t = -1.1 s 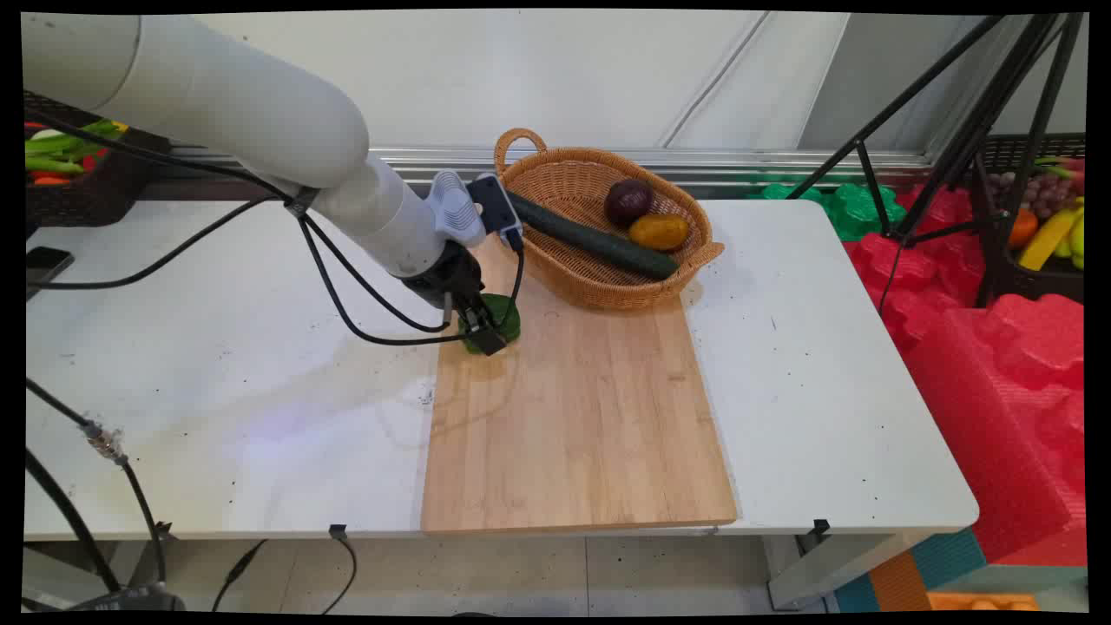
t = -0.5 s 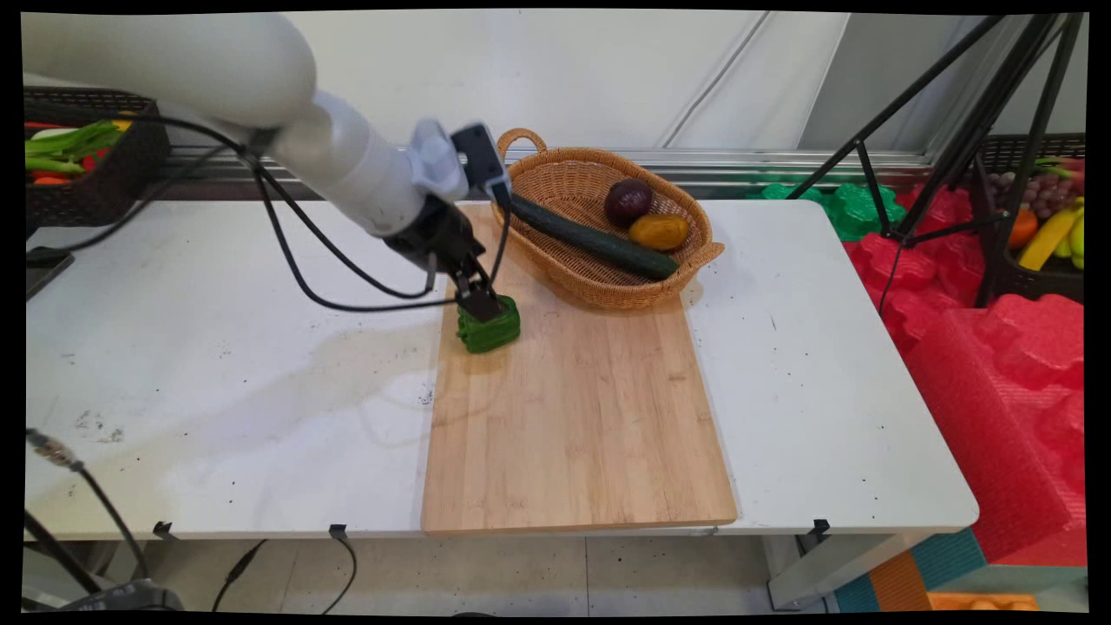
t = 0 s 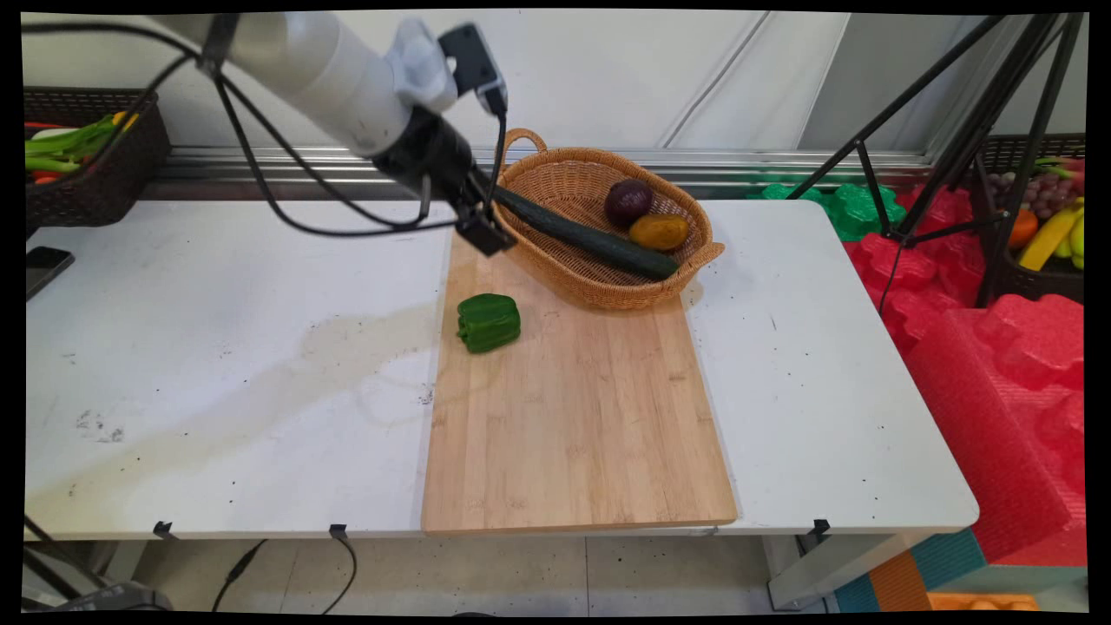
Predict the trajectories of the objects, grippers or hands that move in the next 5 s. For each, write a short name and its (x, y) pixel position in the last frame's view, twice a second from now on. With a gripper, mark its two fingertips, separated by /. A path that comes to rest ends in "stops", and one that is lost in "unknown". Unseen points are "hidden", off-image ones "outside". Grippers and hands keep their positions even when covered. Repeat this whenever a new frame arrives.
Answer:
long dark green cucumber: (583, 236) (583, 236) (583, 236) (583, 236) (583, 236) (583, 238) (575, 215) (577, 194) (572, 192) (552, 241) (552, 302)
black robot gripper: (497, 254)/(491, 224) (524, 218)/(525, 191) (545, 227)/(553, 202) (566, 249)/(572, 219) (575, 262)/(578, 229) (569, 254)/(574, 231) (557, 231)/(566, 207) (555, 209)/(566, 186) (549, 208)/(559, 185) (537, 260)/(540, 233) (538, 320)/(539, 292)

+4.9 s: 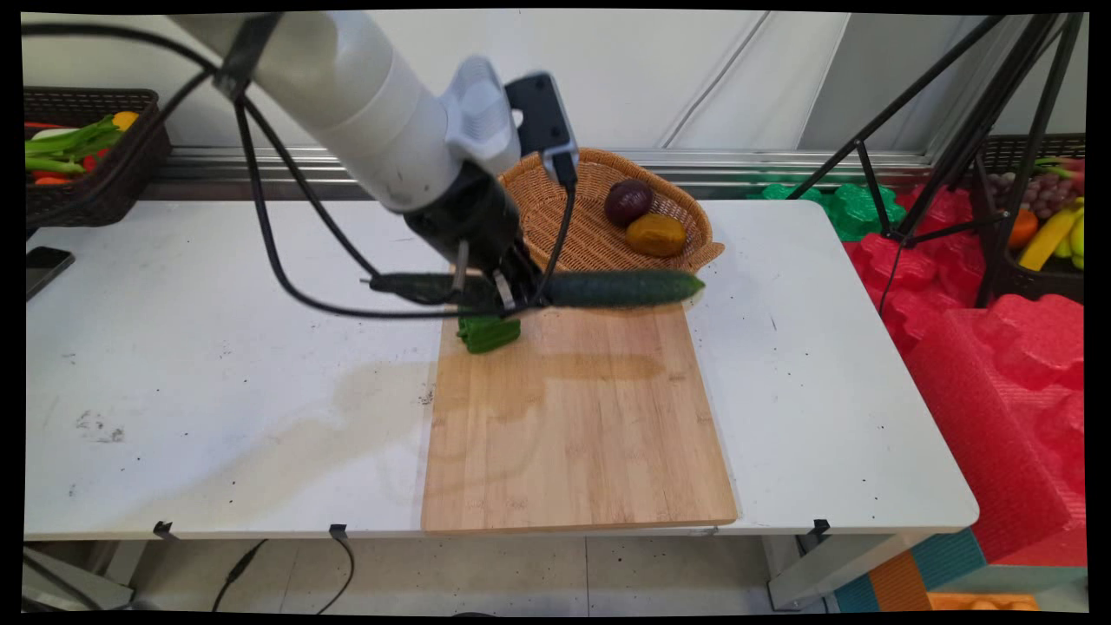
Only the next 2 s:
long dark green cucumber: (540, 290) (584, 337) (621, 375) (645, 385) (654, 383)
black robot gripper: (528, 307)/(528, 279) (566, 356)/(569, 326) (599, 395)/(607, 363) (620, 400)/(634, 369) (630, 391)/(646, 365)

